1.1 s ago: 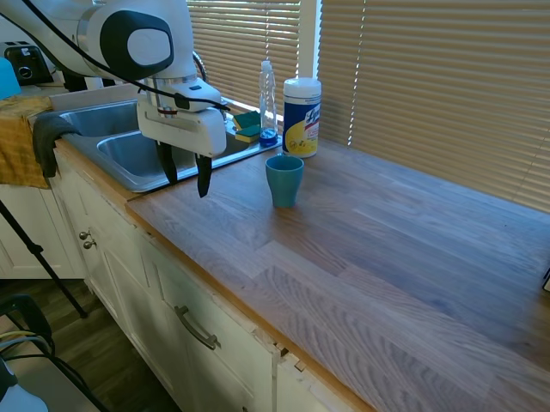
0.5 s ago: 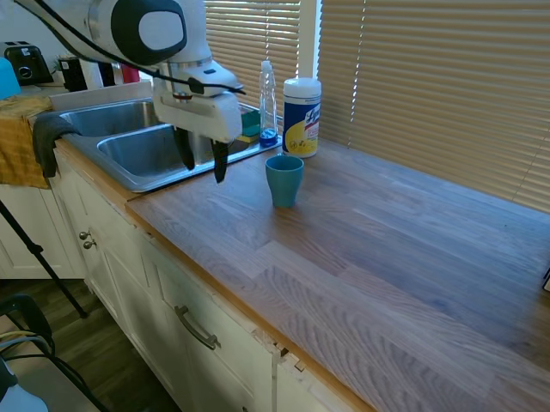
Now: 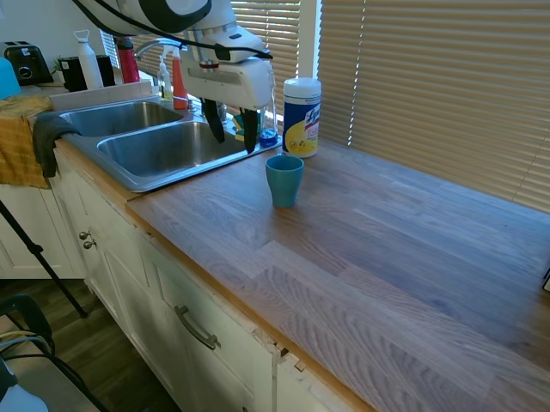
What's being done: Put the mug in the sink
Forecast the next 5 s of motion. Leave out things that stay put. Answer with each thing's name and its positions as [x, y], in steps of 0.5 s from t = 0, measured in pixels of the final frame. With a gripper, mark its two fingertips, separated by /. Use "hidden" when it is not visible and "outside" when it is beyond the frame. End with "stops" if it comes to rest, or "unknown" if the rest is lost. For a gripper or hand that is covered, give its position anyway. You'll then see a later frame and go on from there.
teal mug: [284, 180] [284, 180] [284, 180] [284, 180] [275, 168] [258, 146] [241, 123] [224, 127] [206, 149] hidden hidden
robot gripper: [221, 142]/[250, 154] [254, 148]/[281, 160] [259, 161]/[283, 171] [262, 174]/[283, 182] [255, 167]/[272, 173] [239, 143]/[251, 148] [222, 119]/[231, 122] [207, 124]/[214, 126] [192, 148]/[199, 149] [189, 173]/[195, 173] [192, 181]/[198, 181]

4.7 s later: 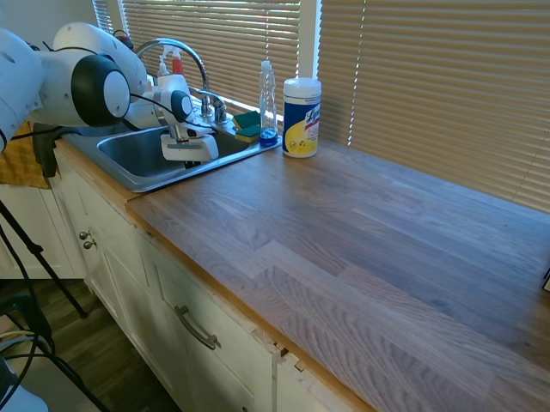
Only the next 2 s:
robot gripper: [191, 181]/[197, 181] [193, 181]/[199, 181] [194, 180]/[200, 181] [196, 177]/[204, 178] [196, 172]/[213, 173]

